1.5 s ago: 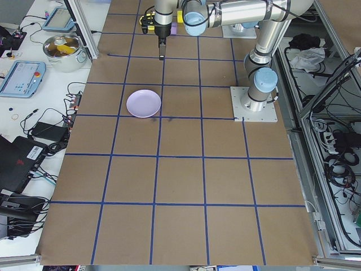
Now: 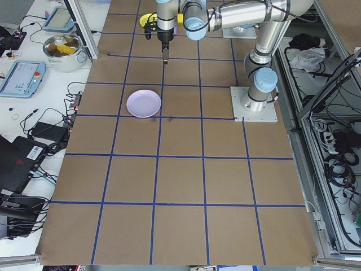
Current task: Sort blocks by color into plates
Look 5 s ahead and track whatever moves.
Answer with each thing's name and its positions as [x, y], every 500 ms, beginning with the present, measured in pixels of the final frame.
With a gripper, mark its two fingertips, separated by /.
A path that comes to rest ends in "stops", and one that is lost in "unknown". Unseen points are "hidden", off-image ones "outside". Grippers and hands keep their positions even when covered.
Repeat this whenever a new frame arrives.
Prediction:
yellow block: [182, 17] [182, 17] [182, 17] [182, 17] [182, 17] [182, 17] [176, 15] [161, 10] [147, 6] [148, 11] [150, 17]
right gripper: outside outside outside outside [181, 14]/[181, 10] [181, 17]/[181, 12] [175, 16]/[175, 11] [160, 11]/[161, 6] [144, 6]/[147, 2] [146, 11]/[148, 7] [149, 16]/[150, 12]

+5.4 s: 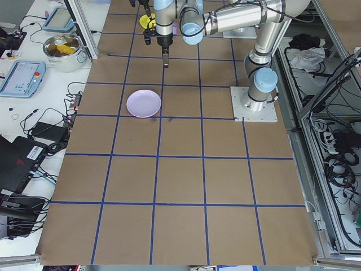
purple block: [173, 29] [173, 29] [173, 29] [173, 29] [173, 29] hidden hidden hidden [174, 55] [174, 62] [174, 62]
right gripper: [151, 20]/[151, 15] [152, 20]/[152, 14] [160, 21]/[160, 16] [169, 23]/[169, 18] [171, 29]/[171, 24] [169, 28]/[169, 23] [168, 29]/[168, 24] [170, 43]/[170, 38] [173, 57]/[173, 51] [172, 62]/[173, 56] outside

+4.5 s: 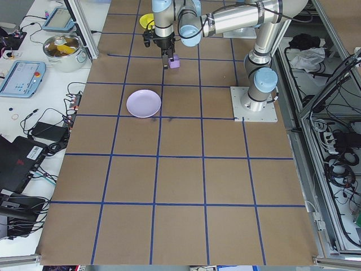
purple block: [174, 62] [174, 62] [174, 62] [174, 62] [174, 62] [175, 62] [176, 62] [174, 61] [165, 63] [156, 76] [145, 88]
left gripper: [165, 69]/[166, 64] [166, 64]/[167, 60] [167, 60]/[168, 55] [168, 56]/[169, 51] [171, 61]/[171, 56] [172, 63]/[173, 57] [174, 64]/[175, 58] [174, 65]/[174, 58] [165, 66]/[166, 59] [154, 80]/[156, 73] [143, 91]/[146, 84]

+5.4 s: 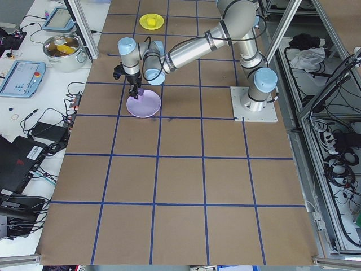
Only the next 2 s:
left gripper: [136, 99]/[138, 93] [139, 94]/[139, 88] [142, 88]/[141, 83] [147, 75]/[146, 70] [152, 58]/[153, 53]

